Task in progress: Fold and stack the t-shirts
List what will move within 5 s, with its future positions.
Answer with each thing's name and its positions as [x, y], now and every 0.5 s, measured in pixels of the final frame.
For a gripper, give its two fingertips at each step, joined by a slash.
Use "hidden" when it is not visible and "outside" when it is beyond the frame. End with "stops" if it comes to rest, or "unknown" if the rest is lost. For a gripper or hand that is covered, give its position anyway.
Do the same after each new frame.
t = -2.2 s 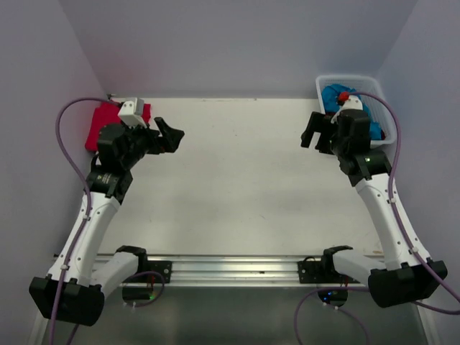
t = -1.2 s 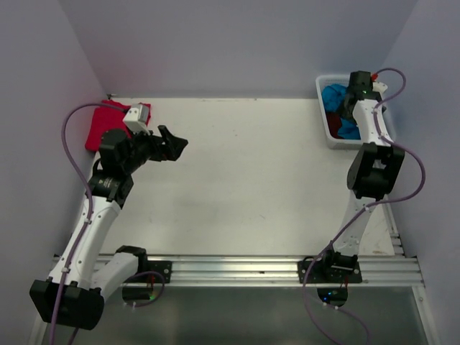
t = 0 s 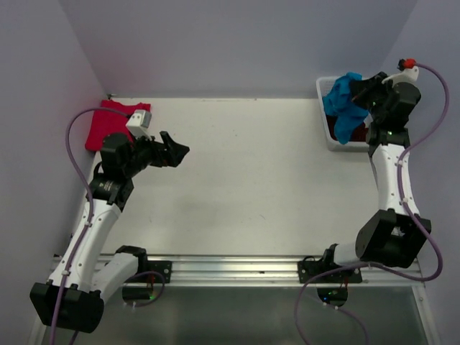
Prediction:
blue t-shirt: [345, 106] [301, 125] [268, 162] [246, 191] [234, 203] [234, 202] [234, 202] [233, 198] [230, 182] [229, 167] [229, 167]
robot's left gripper: [167, 145]/[188, 148] [167, 145]/[188, 148] [166, 145]/[187, 148] [164, 144]/[185, 147] [165, 146]/[186, 149] [181, 164]/[198, 161] [196, 173]/[209, 165] [209, 157]/[212, 155] [220, 121]/[221, 121] [207, 112]/[225, 115] [230, 165]/[242, 178]
robot's right gripper: [352, 83]/[352, 83] [293, 100]/[293, 99] [278, 139]/[279, 139] [229, 167]/[232, 155] [231, 158]/[249, 146] [255, 152]/[281, 149] [257, 156]/[283, 153] [259, 160]/[285, 156] [263, 159]/[289, 156] [266, 164]/[291, 161] [266, 164]/[291, 161]

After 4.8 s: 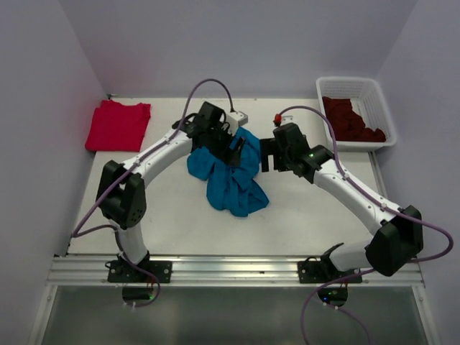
robot's left gripper: [225, 152]/[239, 163] [229, 172]/[240, 184] [227, 151]/[230, 154] [186, 137]/[195, 138] [227, 162]/[242, 177] [233, 171]/[239, 179] [233, 153]/[233, 153] [173, 140]/[179, 139] [172, 163]/[197, 160] [186, 157]/[207, 164] [199, 155]/[199, 155]
robot's right gripper: [265, 164]/[290, 161] [267, 163]/[293, 160] [268, 165]/[294, 162] [268, 166]/[294, 162] [272, 166]/[298, 163] [280, 163]/[307, 162] [292, 161]/[320, 162] [289, 165]/[317, 165] [282, 169]/[309, 168] stops

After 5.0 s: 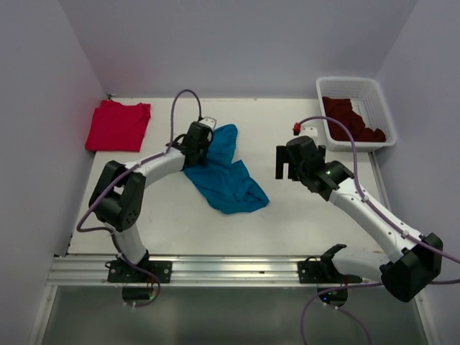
blue t-shirt: [224, 174] [208, 171] [210, 174] [210, 174] [210, 175] [208, 173] [207, 155] [204, 178] [195, 201] stops
robot's left gripper: [198, 154]/[198, 154] [150, 139]/[152, 137] [155, 152]/[176, 142] [199, 127]/[219, 135] [197, 138]/[212, 146] [194, 136]/[195, 136] [193, 100]/[193, 100] [175, 171]/[177, 172] [156, 173]/[183, 172] [174, 179]/[198, 180] [189, 186]/[189, 186]

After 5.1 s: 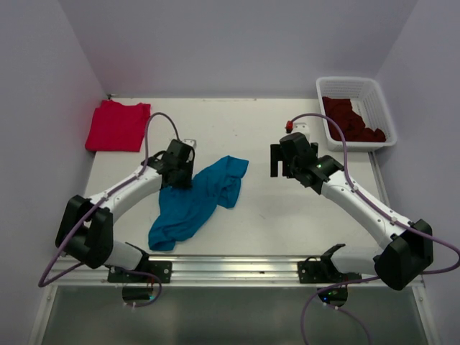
blue t-shirt: [195, 201] [196, 187] [196, 174] [196, 163] [196, 163] [200, 164] [210, 159] [193, 161] [200, 182] [207, 179] [212, 174]
robot's left gripper: [188, 185]/[188, 185] [167, 121]/[167, 121] [161, 129]/[161, 129] [160, 131]/[160, 131] [159, 133]/[159, 133] [159, 137]/[159, 137] [143, 125]/[143, 125] [81, 110]/[81, 110] [55, 121]/[55, 121] [73, 104]/[73, 104] [145, 87]/[173, 88]
robot's right gripper: [276, 168]/[302, 166] [256, 168]/[280, 166] [244, 160]/[267, 157] [254, 181]/[275, 179] [254, 175]/[262, 174] [259, 171]/[259, 171] [288, 125]/[288, 125] [327, 124]/[327, 124] [367, 133]/[367, 133] [352, 116]/[352, 116] [277, 97]/[297, 97]

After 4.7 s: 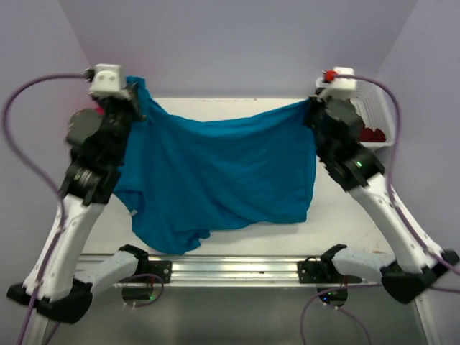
blue t-shirt: [211, 170] [214, 178] [215, 181] [215, 181] [215, 181] [215, 177] [219, 158] [220, 156] stops
robot's left gripper: [135, 82]/[135, 82] [142, 93]/[170, 94] [156, 98]/[156, 98] [170, 133]/[170, 133] [171, 140]/[171, 140] [174, 141]/[174, 141] [184, 118]/[184, 118] [184, 113]/[199, 110] [172, 86]/[195, 85] [171, 189]/[192, 185] [182, 212]/[194, 206]
robot's right gripper: [313, 98]/[313, 98] [279, 106]/[301, 105] [289, 108]/[289, 108] [277, 143]/[277, 143] [272, 145]/[272, 145] [272, 140]/[272, 140] [281, 129]/[281, 129] [284, 126]/[284, 126] [282, 110]/[285, 110] [280, 160]/[296, 162] [283, 166]/[299, 168]

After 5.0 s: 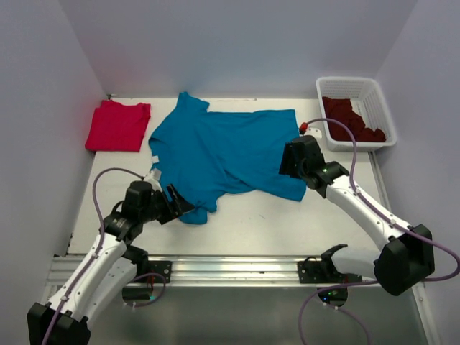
blue t-shirt: [221, 154] [221, 154] [221, 154] [221, 154] [226, 150] [234, 150] [235, 157] [233, 162] stops
robot's left gripper: [182, 213]/[194, 207] [177, 226]/[193, 221] [191, 231]/[208, 225] [201, 218]/[201, 218] [209, 193]/[209, 193] [199, 153]/[199, 153] [189, 153]/[189, 153] [190, 159]/[190, 159] [189, 162]/[189, 162] [189, 163]/[189, 163] [189, 166]/[189, 166]
robot's right gripper: [283, 166]/[299, 168] [282, 170]/[299, 172] [283, 173]/[300, 175] [284, 174]/[300, 176] [284, 176]/[300, 178] [287, 187]/[301, 189] [280, 190]/[290, 191] [265, 201]/[273, 203] [267, 203]/[273, 204] [268, 211]/[274, 212] [266, 211]/[267, 211]

